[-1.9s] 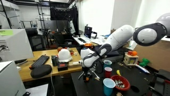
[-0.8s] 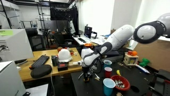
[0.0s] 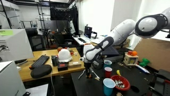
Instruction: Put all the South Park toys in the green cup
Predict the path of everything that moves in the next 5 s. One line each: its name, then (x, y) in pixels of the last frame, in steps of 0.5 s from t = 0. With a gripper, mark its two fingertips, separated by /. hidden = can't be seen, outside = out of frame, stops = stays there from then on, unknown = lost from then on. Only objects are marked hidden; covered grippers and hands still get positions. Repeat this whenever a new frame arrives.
orange South Park toy: (89, 76) (93, 68) (98, 63) (101, 59) (103, 57) (106, 58) (108, 59) (108, 61) stops
gripper: (87, 76)/(87, 78) (91, 67)/(91, 68) (98, 63)/(97, 64) (100, 60)/(99, 60) (103, 56)/(101, 57) (106, 58)/(104, 59) (109, 59)/(107, 60) (108, 60)/(106, 61) (108, 59)/(106, 61) (106, 57)/(102, 61) (101, 59)/(97, 63)

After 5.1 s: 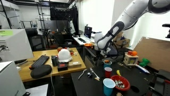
gripper: (100, 60)/(96, 63) (97, 65)/(93, 69) (95, 69)/(90, 74) (92, 70)/(87, 74) (90, 69)/(85, 73) (89, 72)/(84, 76) (88, 70)/(83, 75) (89, 70)/(83, 74) (91, 71)/(85, 75) (89, 73)/(86, 75) (88, 74)/(86, 75)

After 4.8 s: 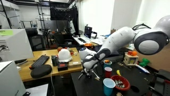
black South Park toy: (89, 76) (90, 72) (95, 58) (99, 52) (103, 53) (106, 58) (107, 61) stops
gripper: (88, 73)/(86, 75) (90, 71)/(87, 72) (94, 57)/(92, 58) (99, 51)/(97, 52) (103, 52)/(102, 53) (107, 58)/(106, 60) (106, 60)/(105, 62) (107, 60)/(106, 61) (106, 59)/(105, 62) (106, 57)/(103, 61) (108, 53)/(106, 57)

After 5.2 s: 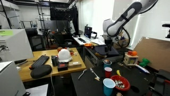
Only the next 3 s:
gripper: (110, 51)/(107, 55) (115, 47)/(112, 51) (120, 43)/(118, 47) (126, 40)/(124, 43) (131, 36)/(130, 38) (130, 31)/(130, 32) (129, 31)/(130, 32)

